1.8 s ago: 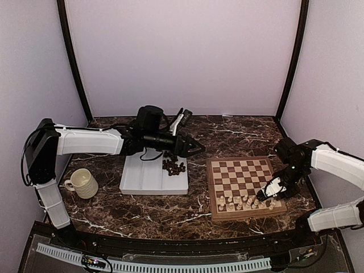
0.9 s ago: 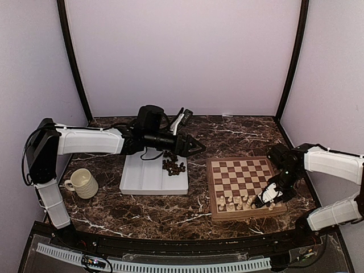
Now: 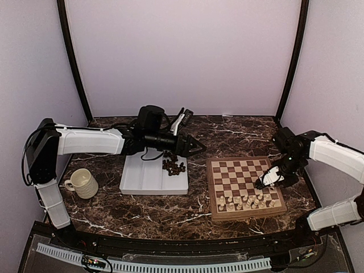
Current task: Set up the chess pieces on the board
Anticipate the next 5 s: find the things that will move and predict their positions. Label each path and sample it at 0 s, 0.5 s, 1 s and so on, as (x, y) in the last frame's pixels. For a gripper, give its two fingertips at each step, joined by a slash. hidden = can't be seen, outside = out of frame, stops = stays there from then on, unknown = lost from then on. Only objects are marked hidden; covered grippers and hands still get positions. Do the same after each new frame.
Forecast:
white chess piece: hidden (249, 155) (243, 152) hidden (239, 152) (238, 151) (238, 151) (238, 150) (239, 150) (241, 148) (244, 146)
robot's left gripper: (196, 146)/(206, 149) (214, 159)/(224, 162) (230, 156)/(239, 155) (236, 157)/(239, 155) (237, 155)/(239, 155) (235, 159)/(236, 159) (235, 154)/(236, 154) (236, 154)/(237, 155) stops
robot's right gripper: (278, 185)/(276, 182) (264, 155)/(264, 152) (246, 153)/(246, 150) (242, 155)/(242, 151) (243, 157)/(243, 147) (243, 144)/(243, 140) (244, 149)/(242, 148) (242, 149)/(241, 149) (241, 152)/(240, 152) (241, 152)/(240, 152) (241, 149)/(241, 148)

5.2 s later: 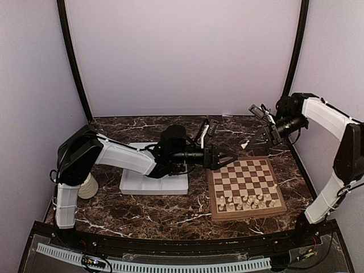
white chess piece: (245, 145) (274, 172) (280, 201) (278, 202) (278, 202) (279, 202) (279, 202) (279, 202) (278, 202) (277, 205) (275, 207)
robot's left gripper: (229, 153)/(236, 158) (210, 130)/(222, 140) (197, 133)/(211, 143) (196, 133)/(211, 143) (196, 134)/(210, 144) (196, 134)/(210, 144) (192, 136)/(204, 142) (195, 138)/(206, 144) (196, 139)/(206, 144) (197, 140)/(207, 145) (198, 141)/(207, 147)
robot's right gripper: (249, 145)/(249, 145) (283, 174)/(283, 172) (284, 202)/(284, 200) (280, 200)/(280, 198) (281, 202)/(281, 197) (281, 184)/(281, 179) (274, 183)/(274, 182) (274, 187)/(274, 186) (276, 187)/(277, 186) (277, 190)/(277, 188) (276, 193)/(276, 192)

